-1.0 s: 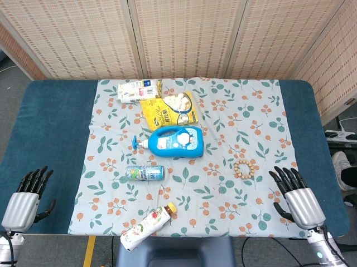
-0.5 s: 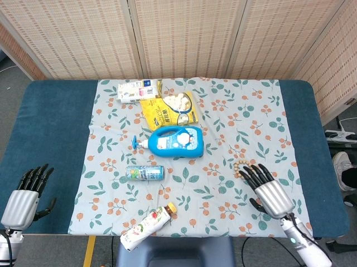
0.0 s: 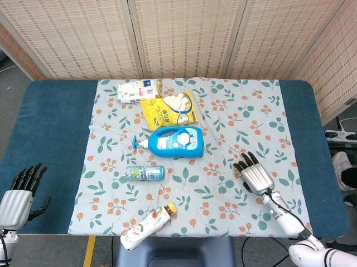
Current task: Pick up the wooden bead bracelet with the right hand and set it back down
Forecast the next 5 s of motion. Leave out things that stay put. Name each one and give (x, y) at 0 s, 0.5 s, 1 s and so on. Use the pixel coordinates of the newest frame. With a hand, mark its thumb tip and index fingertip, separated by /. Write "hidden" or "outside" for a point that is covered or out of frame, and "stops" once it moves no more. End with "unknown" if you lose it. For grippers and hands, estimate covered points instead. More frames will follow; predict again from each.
wooden bead bracelet: (244, 169) (244, 169) (245, 174) (237, 178) (224, 175) (215, 175) (210, 183) (207, 189) (208, 199) (206, 201) (207, 202)
right robot hand: (244, 183)/(234, 165) (248, 184)/(241, 171) (246, 183)/(242, 173) (235, 182)/(235, 176) (222, 175)/(219, 172) (216, 174)/(209, 177) (214, 184)/(206, 193) (211, 192)/(207, 204) (209, 201)/(208, 201) (202, 194)/(209, 208) (198, 195)/(210, 212)

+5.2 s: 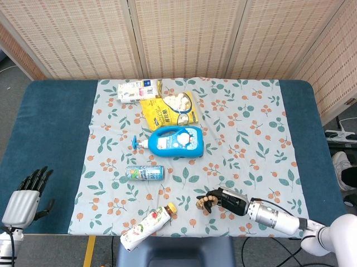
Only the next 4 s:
wooden bead bracelet: (207, 202) (209, 197) (209, 196) (207, 189) (212, 181) (227, 180) (240, 179) (249, 178) (252, 177)
right robot hand: (197, 197)/(210, 212) (201, 192)/(215, 208) (201, 191)/(215, 207) (204, 185)/(210, 202) (218, 187)/(213, 199) (232, 187)/(223, 182) (247, 184)/(237, 177) (258, 190)/(246, 172) (268, 192)/(257, 164)

